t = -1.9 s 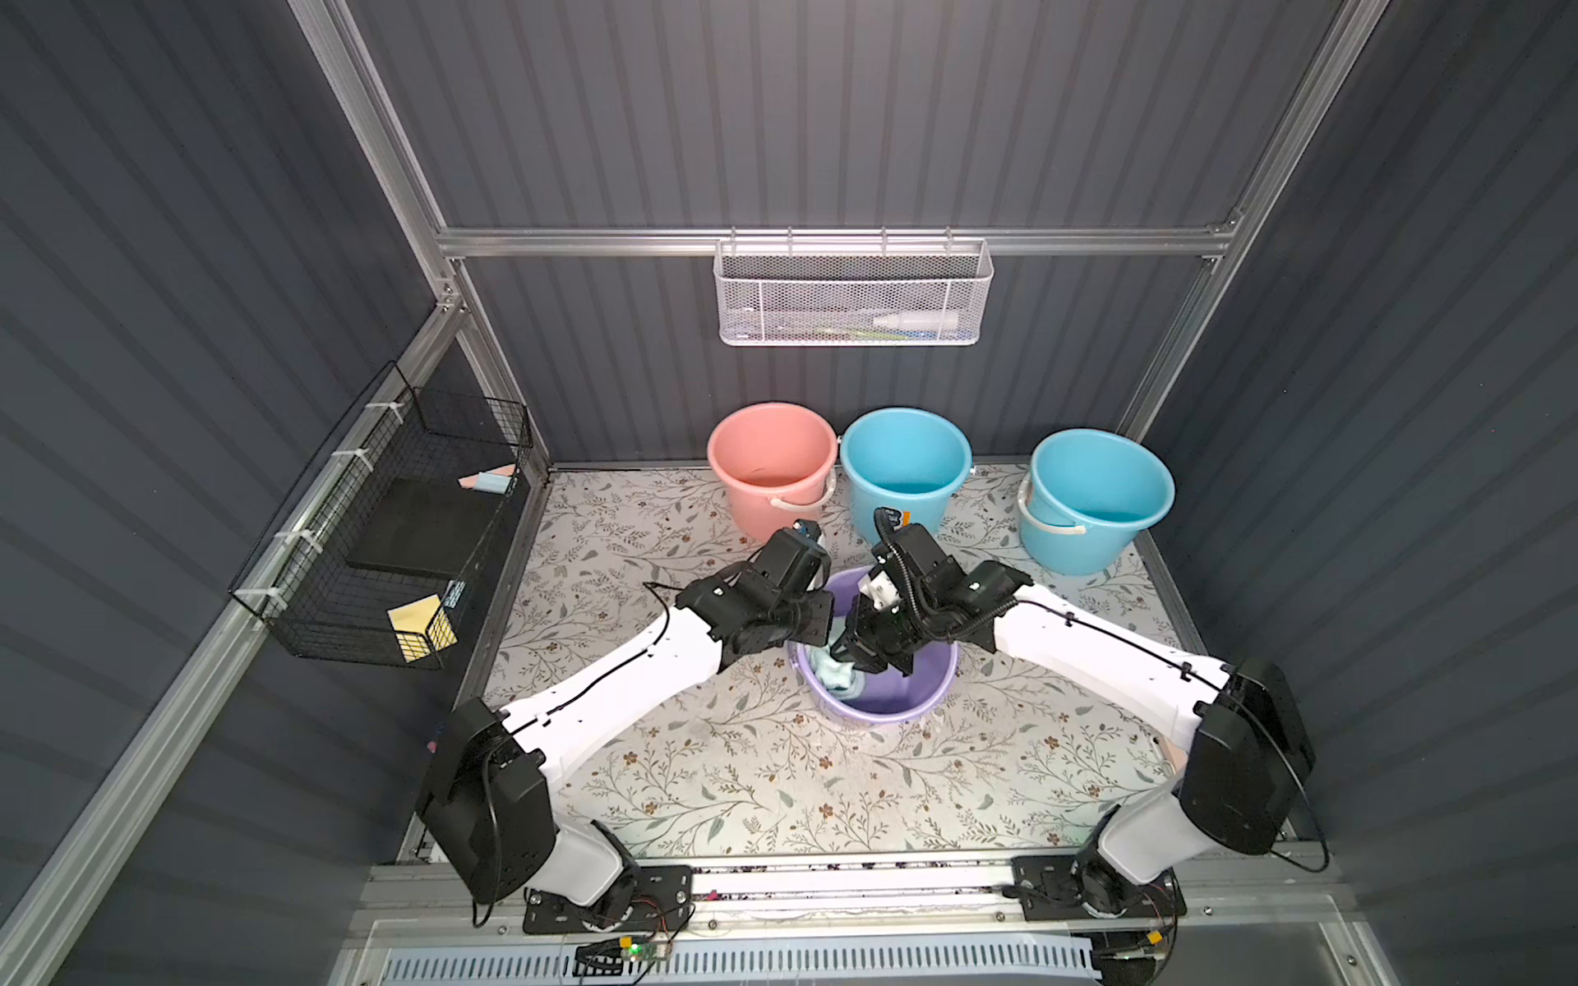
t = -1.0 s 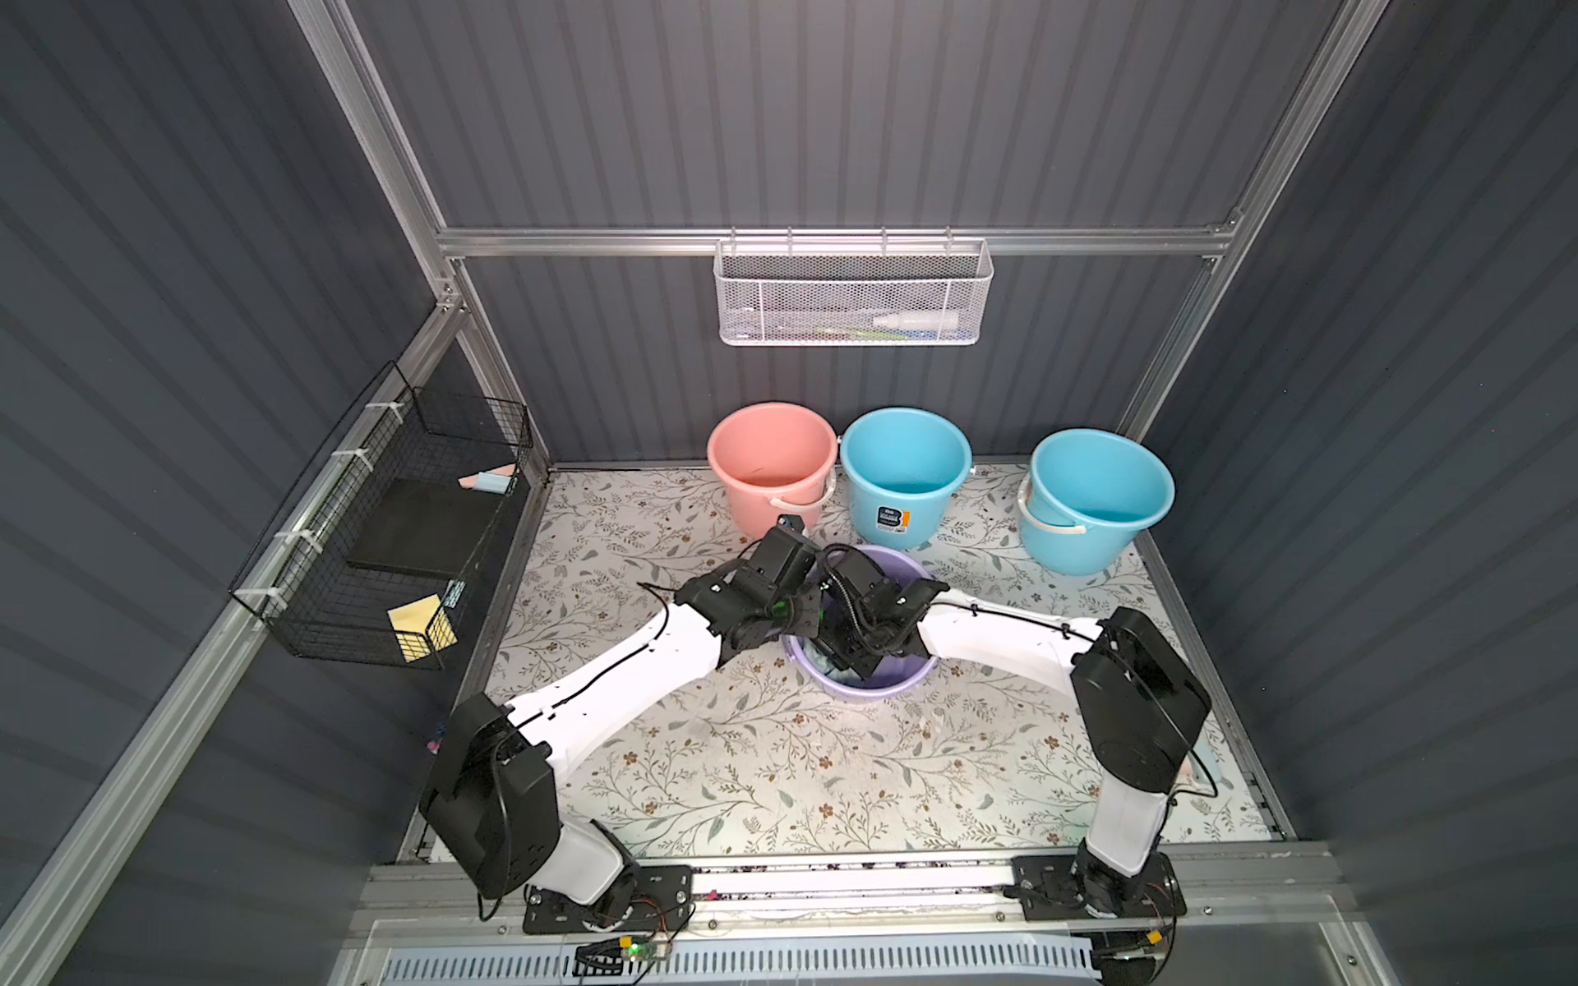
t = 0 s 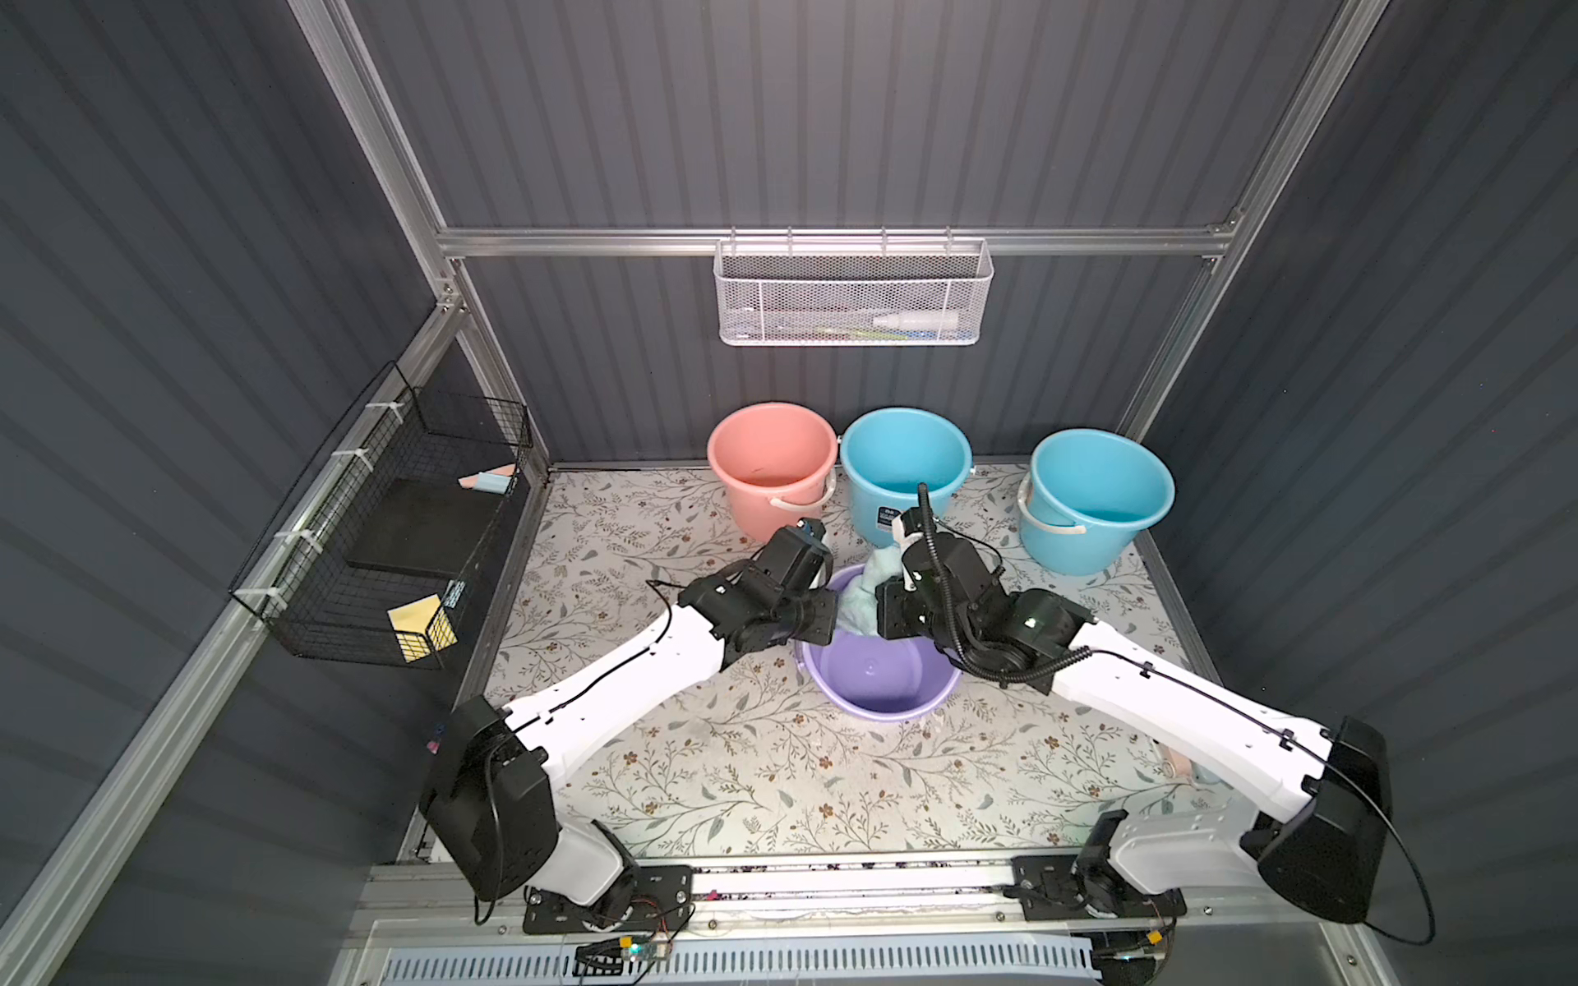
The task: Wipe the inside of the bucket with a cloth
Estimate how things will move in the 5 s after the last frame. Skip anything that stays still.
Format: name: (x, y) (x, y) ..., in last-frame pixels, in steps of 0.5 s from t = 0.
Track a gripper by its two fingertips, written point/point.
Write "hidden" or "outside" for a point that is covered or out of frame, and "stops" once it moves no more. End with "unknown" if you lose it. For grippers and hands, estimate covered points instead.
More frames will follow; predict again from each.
pale mint cloth: (868, 597) (858, 625) (852, 629) (851, 646) (853, 672) (855, 658) (881, 653) (925, 673) (856, 698) (826, 661) (864, 621)
robot's right gripper: (878, 592)/(881, 591) (869, 632)/(869, 628) (861, 601)/(859, 599) (860, 637)/(859, 635) (852, 665)/(850, 663) (856, 642)/(854, 639) (897, 610)/(895, 607) (953, 674)/(951, 671) (877, 713)/(876, 710) (829, 648)/(828, 645) (862, 596)/(861, 593)

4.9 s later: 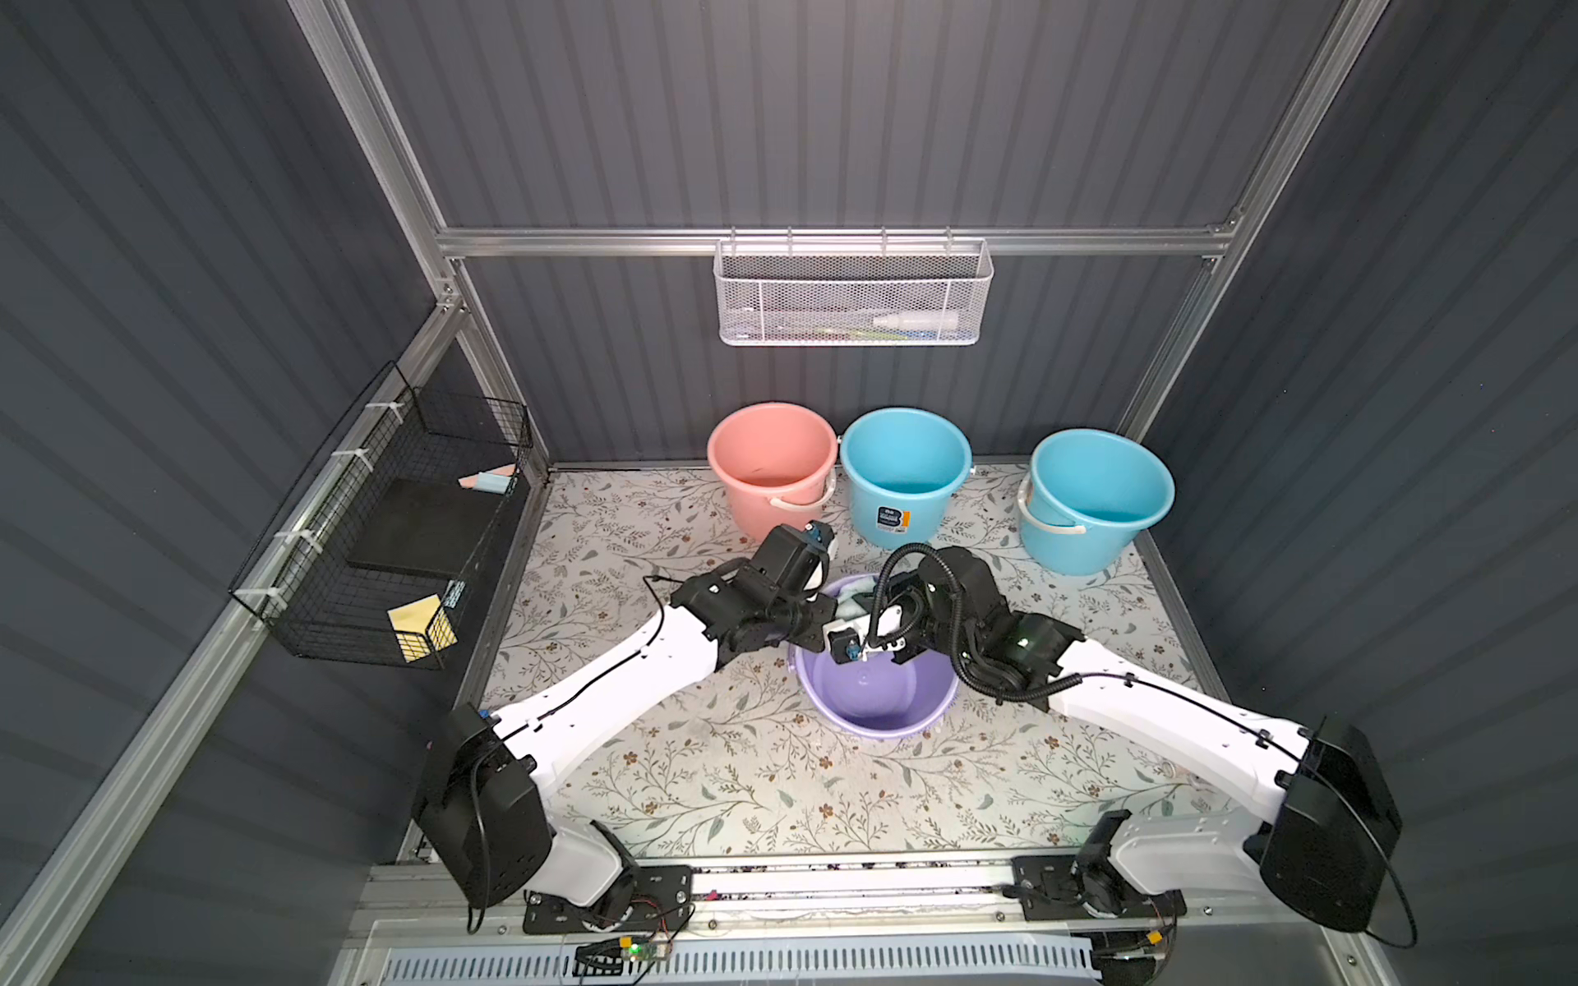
purple bucket: (875, 656) (875, 654) (875, 654) (875, 655) (875, 654) (873, 648) (876, 645) (855, 630) (816, 606) (705, 555) (650, 508)
pale mint cloth: (856, 616) (896, 642) (903, 671) (869, 687) (859, 635) (860, 606) (896, 647) (888, 644) (851, 611) (902, 557) (910, 561)
robot's left gripper: (822, 614)/(826, 616) (821, 612)/(825, 613) (820, 612)/(824, 613) (820, 612)/(824, 613) (820, 612)/(824, 613) (818, 609)/(822, 610) (819, 607)/(823, 609) (811, 608)/(816, 608) (748, 601)/(752, 599) (637, 580)/(641, 577) (598, 550)/(600, 546)
robot's right gripper: (856, 601)/(856, 597) (912, 599)/(912, 596) (943, 677)/(942, 673) (879, 698)/(878, 694) (839, 644)/(838, 640) (867, 581)/(867, 578) (931, 605)/(931, 602) (915, 692)/(915, 688) (881, 599)/(883, 596) (941, 554)/(944, 552) (947, 557)/(950, 555)

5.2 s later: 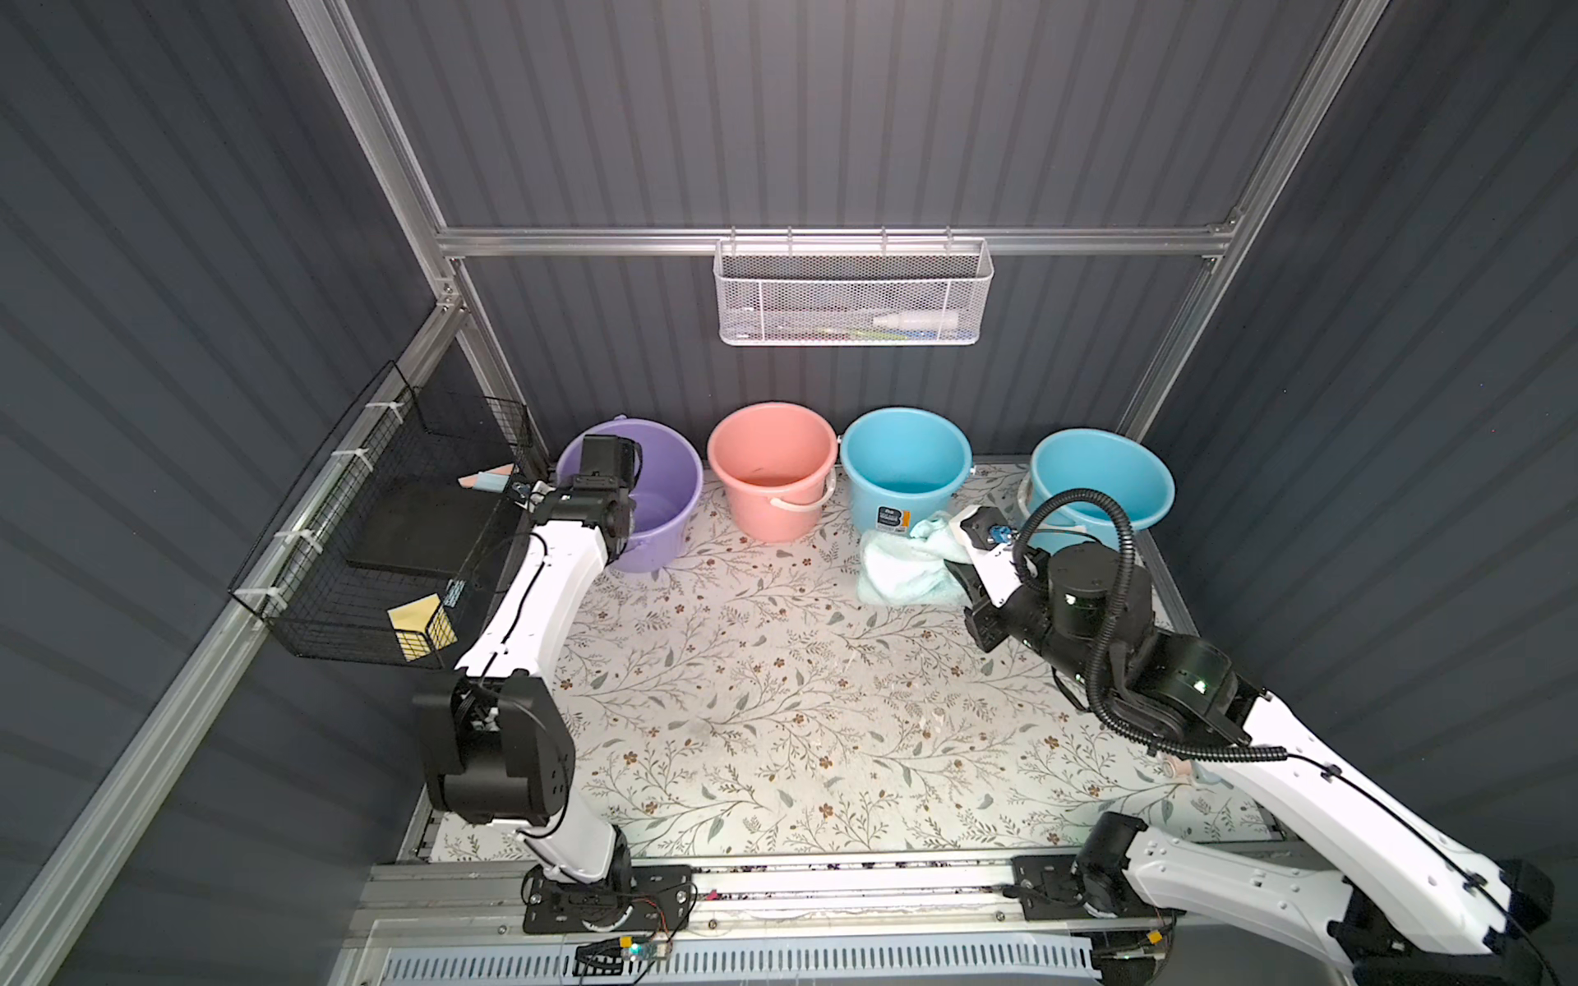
pale mint cloth: (912, 562) (919, 567) (920, 565) (910, 565) (889, 572) (876, 567) (891, 574) (893, 568) (889, 558) stops
robot's left gripper: (586, 531)/(588, 527) (597, 502)/(600, 494) (598, 511)/(611, 479) (623, 481)/(644, 441) (761, 417)/(794, 405) (874, 479)/(900, 508) (911, 531)/(925, 568) (913, 550)/(919, 568) (901, 527)/(902, 529) stops
robot's right gripper: (948, 560)/(951, 557) (955, 564)/(958, 562) (957, 564)/(960, 561) (952, 549)/(955, 547) (920, 564)/(922, 563) (913, 555)/(914, 553) (917, 554)/(918, 552) (919, 553)/(920, 551) (983, 510)/(1012, 507) (1134, 517)/(1159, 560) (1143, 499)/(1156, 538)

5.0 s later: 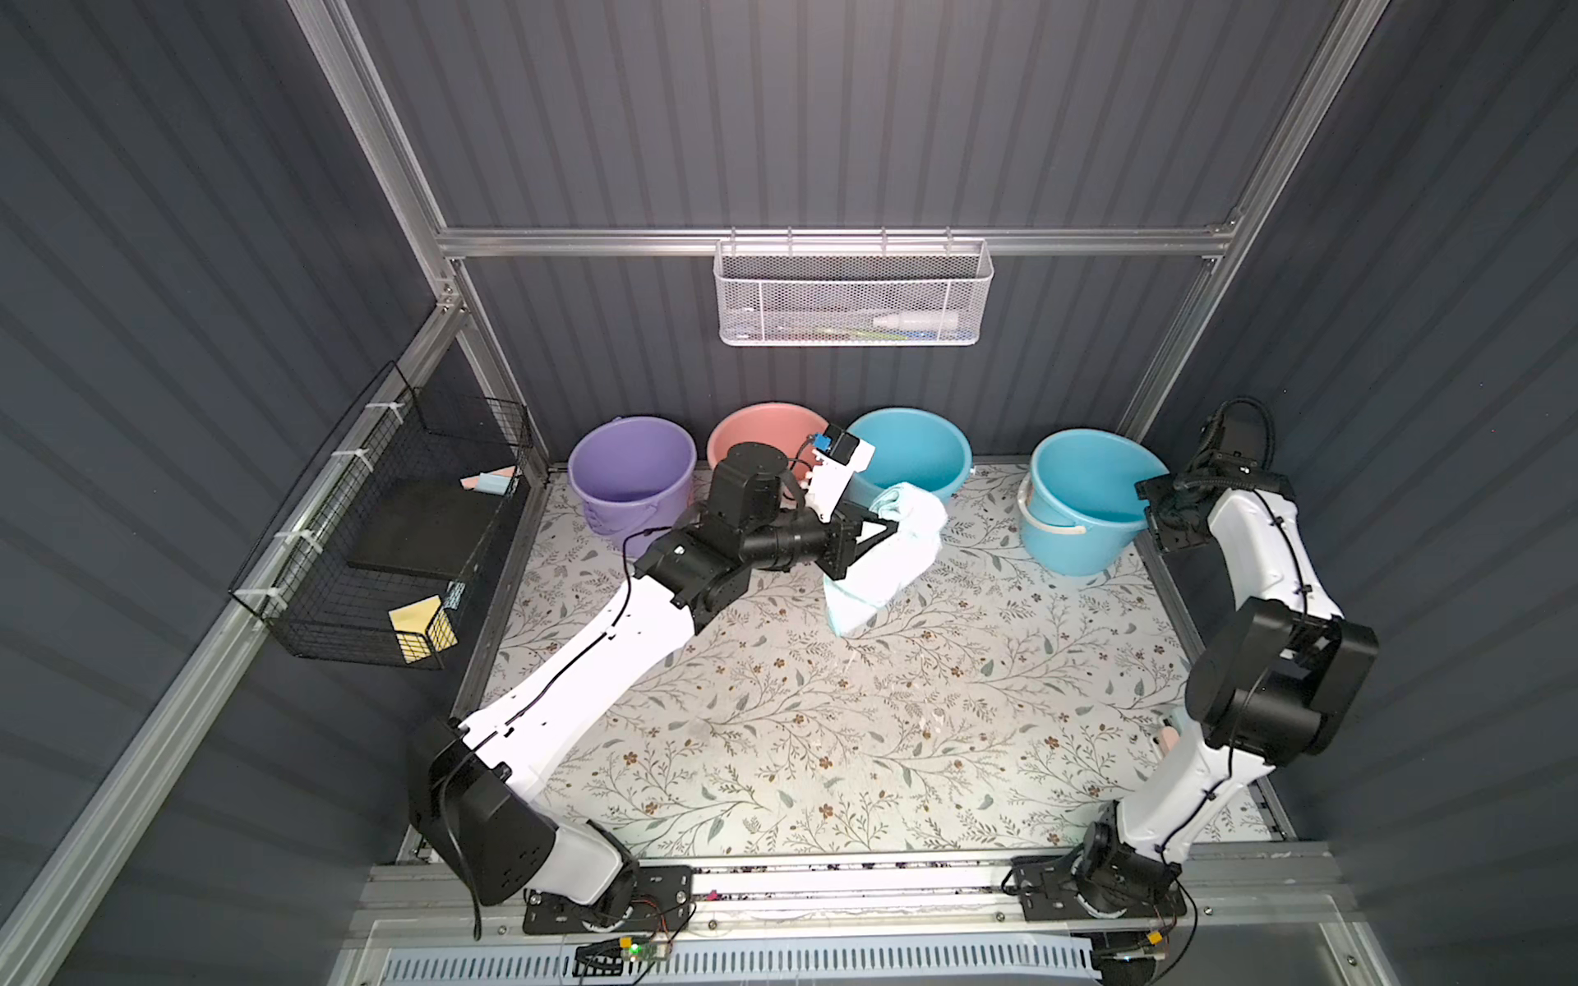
blue bucket with white handle: (1092, 500) (1109, 493) (1091, 510) (972, 563) (817, 632) (792, 641) stops
pale mint cloth: (885, 555) (880, 550) (849, 529) (792, 483) (785, 462) (798, 467) (826, 488) (838, 518) (839, 524) (836, 540) (821, 574)
robot's left gripper: (891, 523)/(893, 524) (886, 519)/(888, 520) (851, 496)/(853, 496) (791, 445)/(793, 445) (780, 426)/(782, 426) (788, 429)/(790, 429) (836, 454)/(837, 454) (856, 486)/(857, 486) (859, 498)/(864, 500) (769, 475)/(812, 476) (722, 597)/(759, 590)
robot's right gripper: (1141, 501)/(1154, 538) (1134, 535)/(1136, 542) (1147, 550)/(1150, 556) (1025, 588)/(1031, 591) (871, 632)/(877, 633) (849, 625)/(883, 632) (884, 560)/(926, 540) (849, 559)/(879, 486) (850, 517)/(857, 501) (854, 527)/(855, 524) (850, 560)/(851, 557)

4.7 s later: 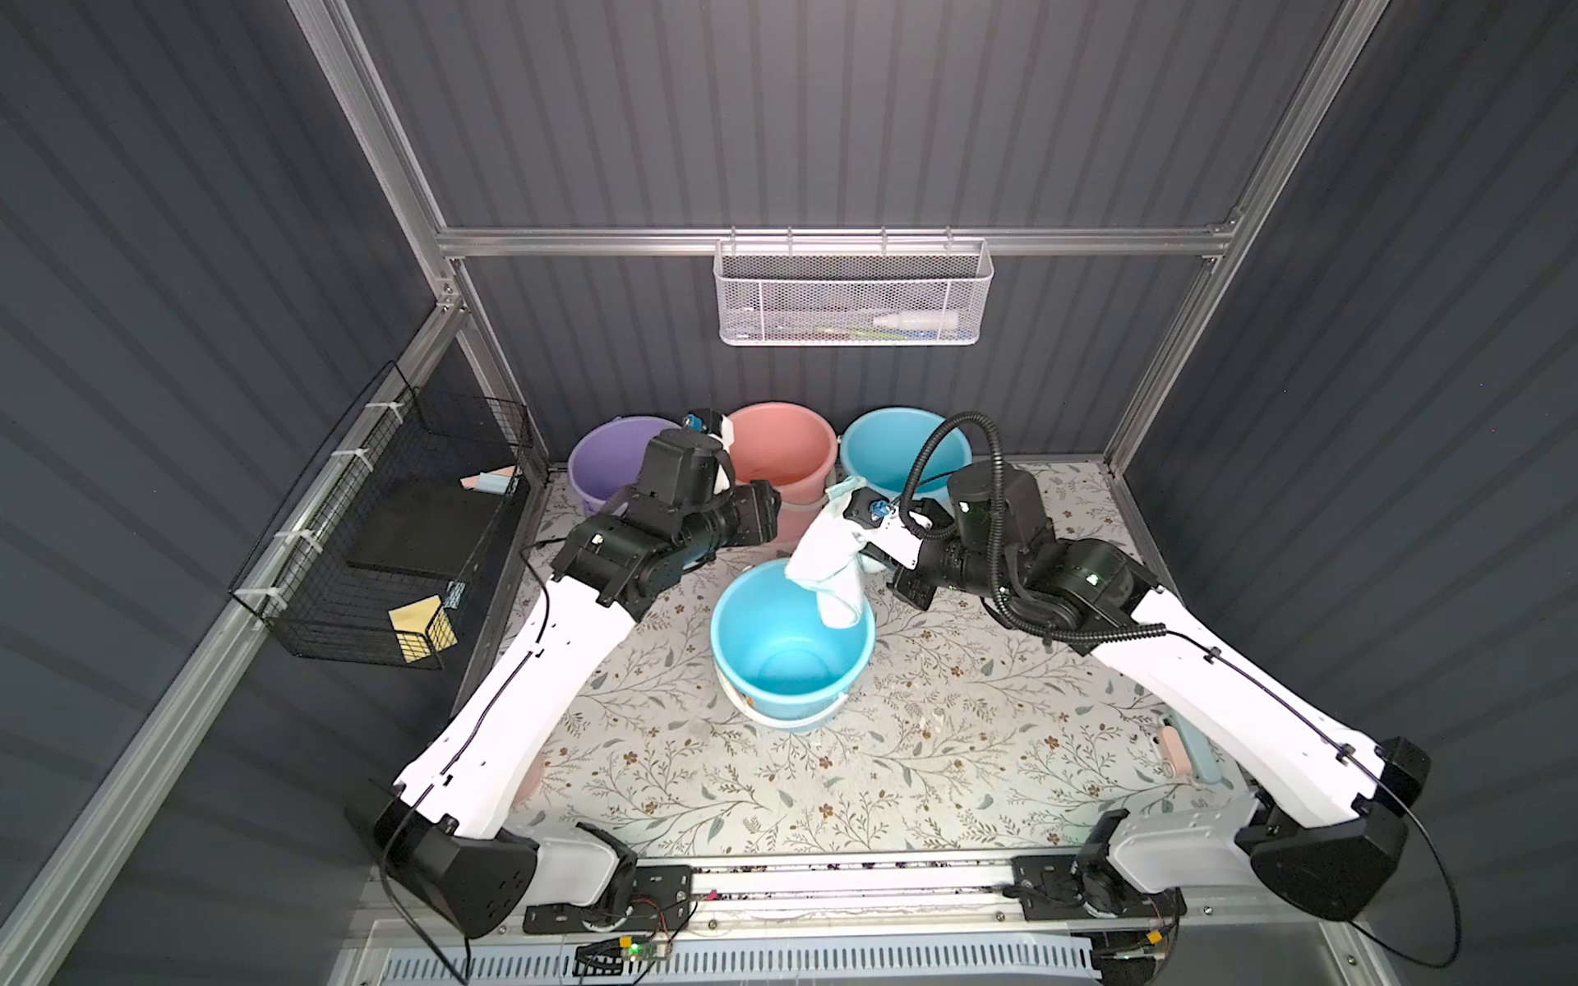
blue bucket with white handle: (792, 641) (801, 635) (806, 626) (796, 605) (803, 603) (803, 616) (820, 636) (821, 641) (819, 641) (826, 641) (830, 647)
pale mint cloth: (833, 552) (813, 589) (798, 621) (804, 633) (804, 641) (798, 653) (807, 665) (800, 658) (794, 641) (802, 636) (807, 657)
robot's left gripper: (736, 504)/(778, 500) (726, 619)/(758, 612) (741, 610)/(748, 608) (728, 573)/(735, 572) (746, 567)/(753, 568) (749, 581)/(756, 582) (765, 588)/(772, 590) (774, 593)/(781, 596) (773, 586)/(780, 589) (777, 586)/(783, 589) (786, 590)/(792, 593)
robot's right gripper: (855, 545)/(856, 542) (837, 575)/(838, 572) (812, 610)/(813, 608) (829, 617)/(830, 614) (824, 625)/(825, 622) (810, 634)/(810, 632) (814, 644)/(814, 641) (810, 640)/(809, 637) (790, 615)/(790, 612) (810, 605)/(809, 602) (856, 666)/(855, 663)

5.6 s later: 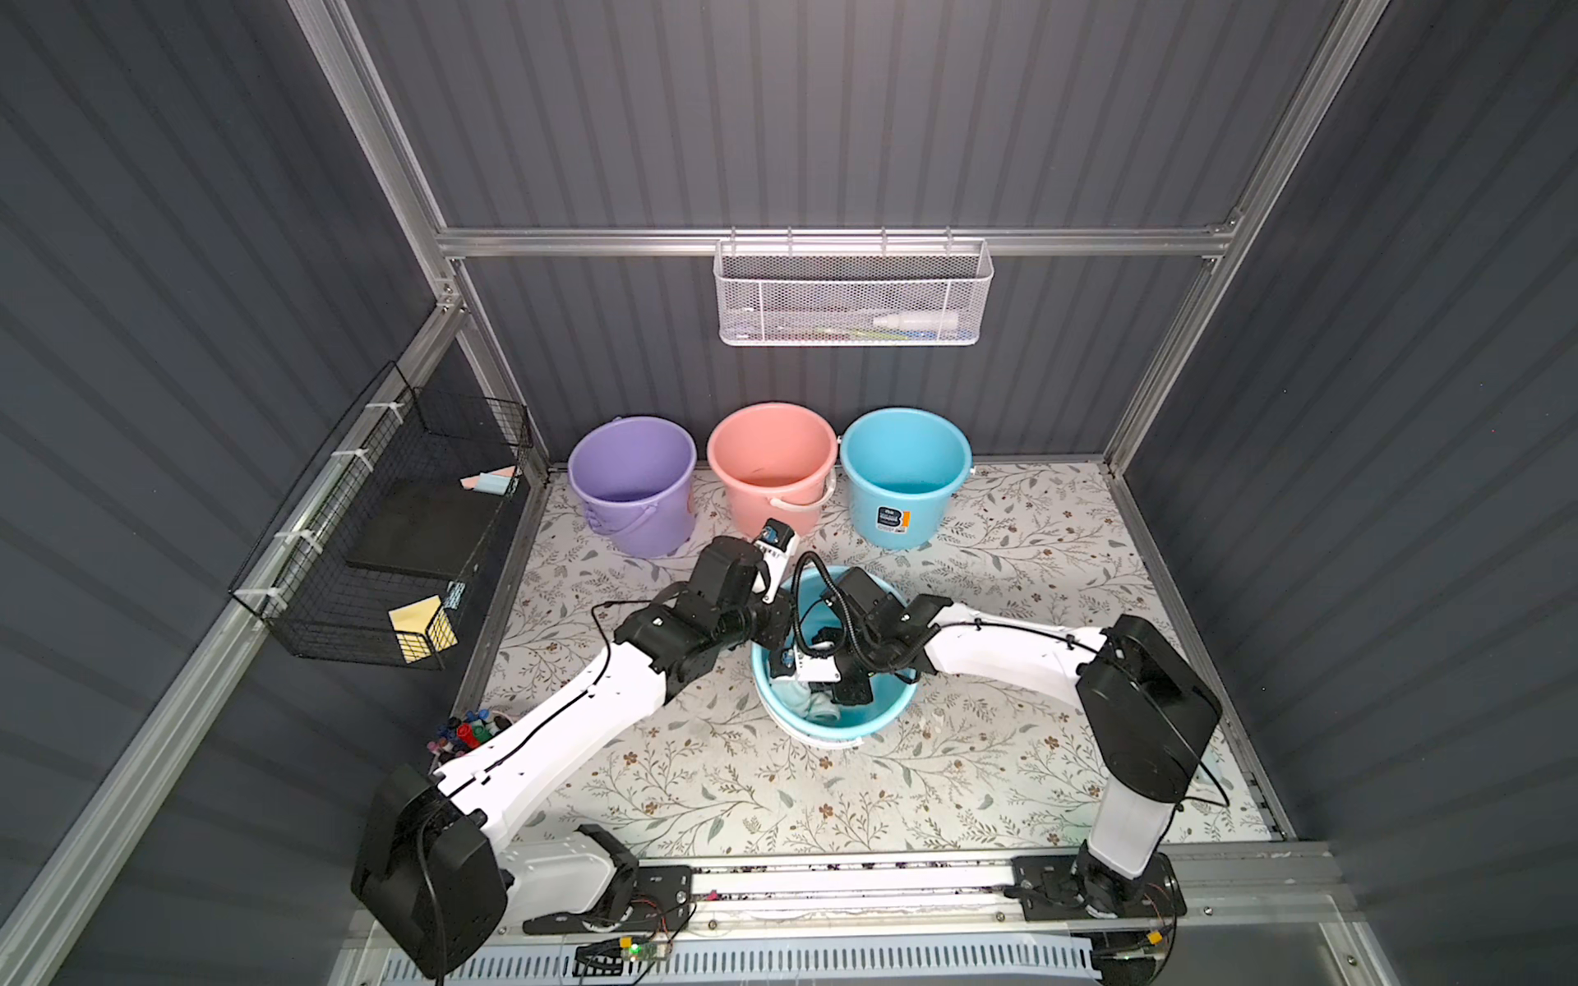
pale mint cloth: (811, 688) (806, 645) (808, 637) (809, 648) (804, 656) (800, 664) (809, 643) (831, 649) (848, 691) (829, 693) (811, 678)
robot's right gripper: (804, 692)/(803, 689) (783, 626)/(783, 624) (812, 606)/(812, 603) (858, 659)/(858, 656) (821, 688)/(820, 685) (790, 652)/(790, 649) (810, 602)/(810, 599) (855, 625)/(855, 623) (872, 680)/(871, 677) (821, 699)/(820, 696) (797, 647)/(797, 645)

